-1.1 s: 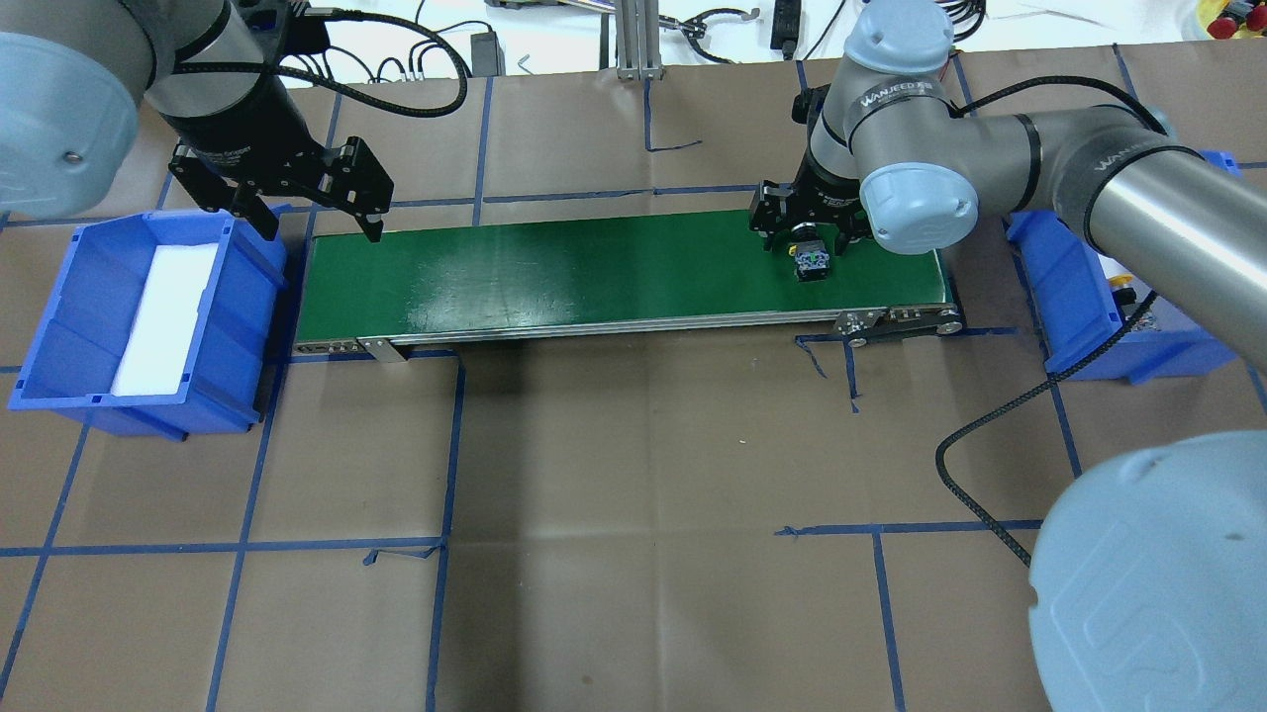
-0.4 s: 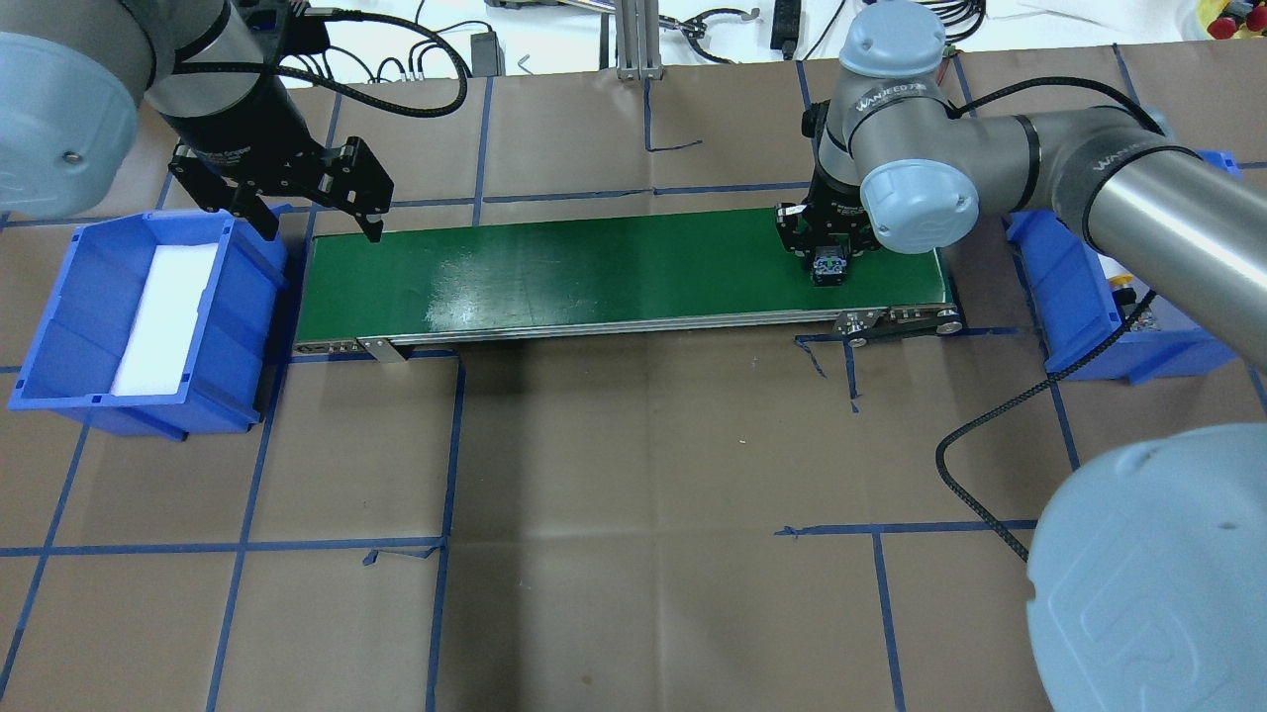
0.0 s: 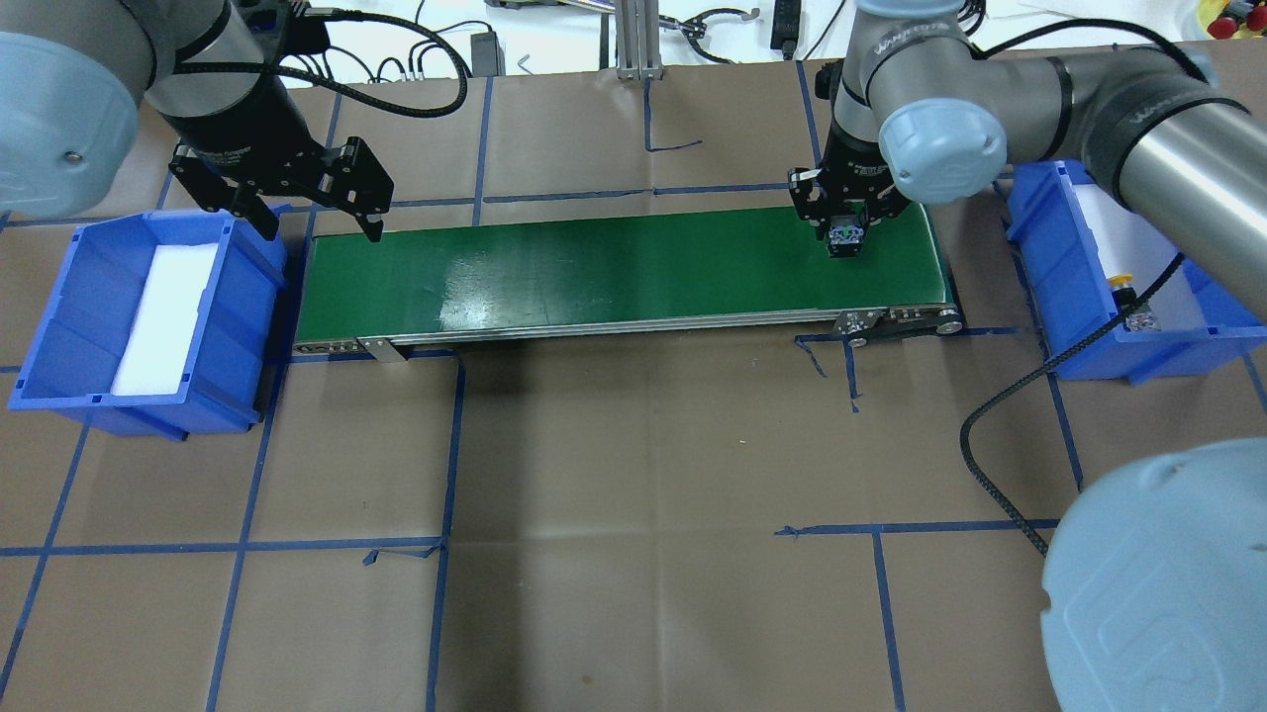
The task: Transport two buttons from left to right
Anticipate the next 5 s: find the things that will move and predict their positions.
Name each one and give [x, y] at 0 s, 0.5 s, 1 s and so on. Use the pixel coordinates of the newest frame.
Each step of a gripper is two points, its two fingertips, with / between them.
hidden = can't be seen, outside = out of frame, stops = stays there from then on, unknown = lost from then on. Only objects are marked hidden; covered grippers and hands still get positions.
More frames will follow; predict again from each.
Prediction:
red-capped push button: [845, 231] [986, 165] [1163, 140] [1178, 191] [1152, 207] [1121, 219] [1109, 224] stops
robot's right gripper: [824, 235]/[858, 235] [941, 169]/[980, 166] [1129, 149]/[1169, 142] [1151, 198]/[1186, 194] [1123, 217]/[1157, 212] [1096, 225]/[1128, 220] [1085, 228]/[1123, 222] [1077, 220]/[1144, 212] [1098, 169]/[1174, 159] [1094, 83]/[1180, 68] [938, 98]/[1026, 69]

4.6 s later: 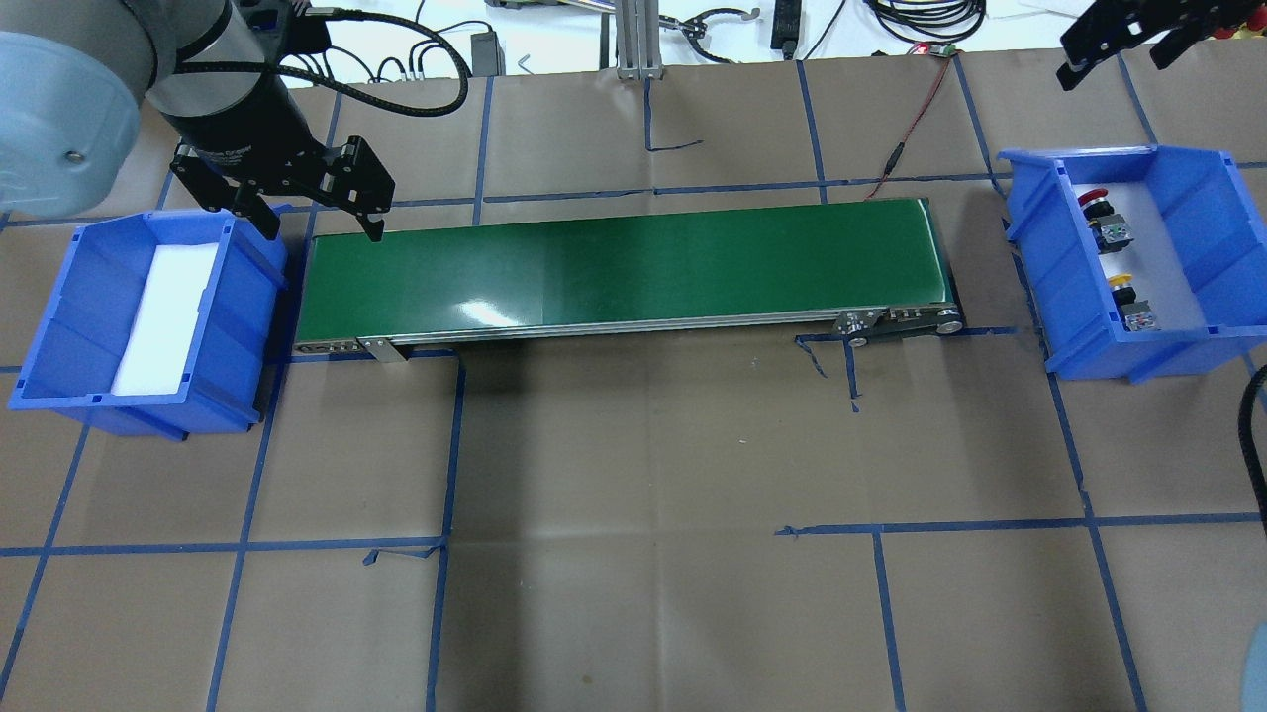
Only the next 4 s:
robot's right gripper: [1061, 81]/[1148, 61] [888, 127]/[979, 101] [854, 264]/[956, 258] [880, 296]/[987, 294] [878, 301]/[986, 301] stops

